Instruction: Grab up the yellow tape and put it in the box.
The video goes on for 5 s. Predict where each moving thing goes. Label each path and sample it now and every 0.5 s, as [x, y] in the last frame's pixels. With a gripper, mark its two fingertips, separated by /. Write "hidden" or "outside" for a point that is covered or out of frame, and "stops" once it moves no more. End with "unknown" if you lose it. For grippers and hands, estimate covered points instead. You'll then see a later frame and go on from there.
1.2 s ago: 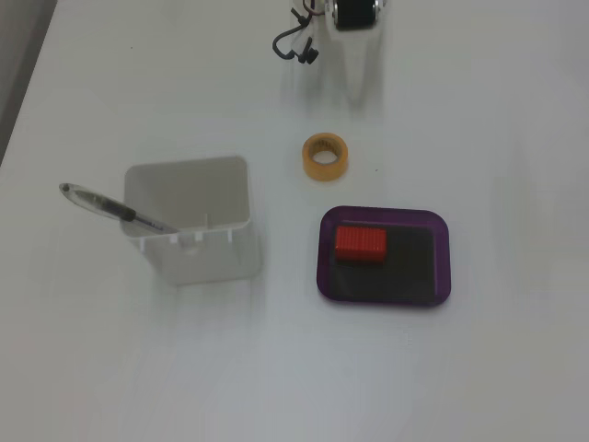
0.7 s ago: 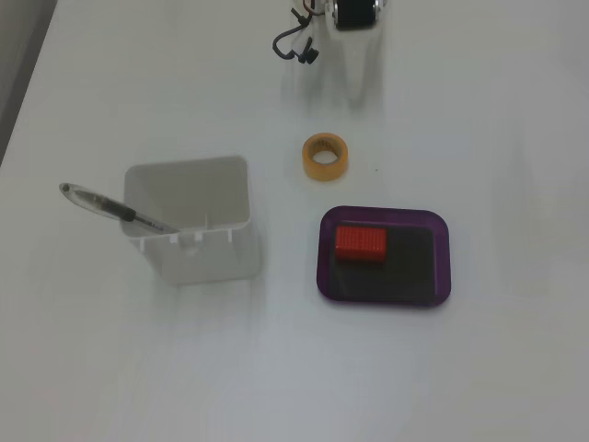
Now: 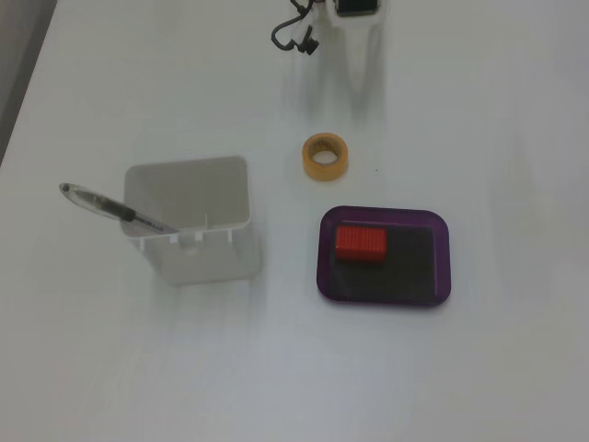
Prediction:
yellow tape roll: [325, 157] [325, 157] [325, 157] [325, 157] [387, 108] [444, 88] [447, 184] [420, 250] [419, 257] stops
gripper: [357, 82]/[357, 82] [309, 75]/[311, 81] [321, 112]/[324, 128] [321, 133]/[324, 150] [326, 118]/[326, 119] [430, 82]/[431, 82] [460, 180]/[460, 180] [416, 237]/[416, 238] [413, 233]/[420, 245] [423, 99]/[435, 107] [365, 6]/[370, 11]

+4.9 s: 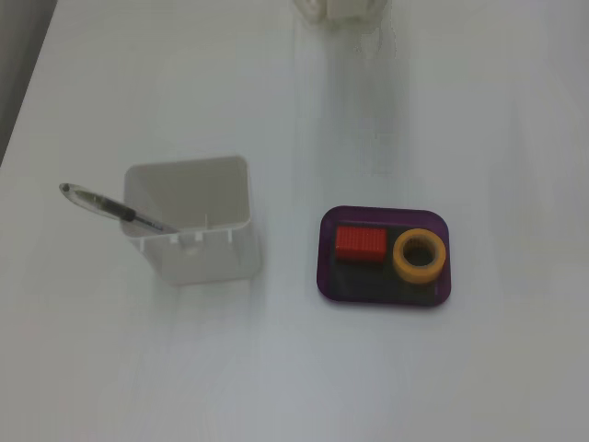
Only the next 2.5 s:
gripper: [381, 1]/[388, 5] [332, 61]/[333, 63] [341, 92]/[340, 98] stops

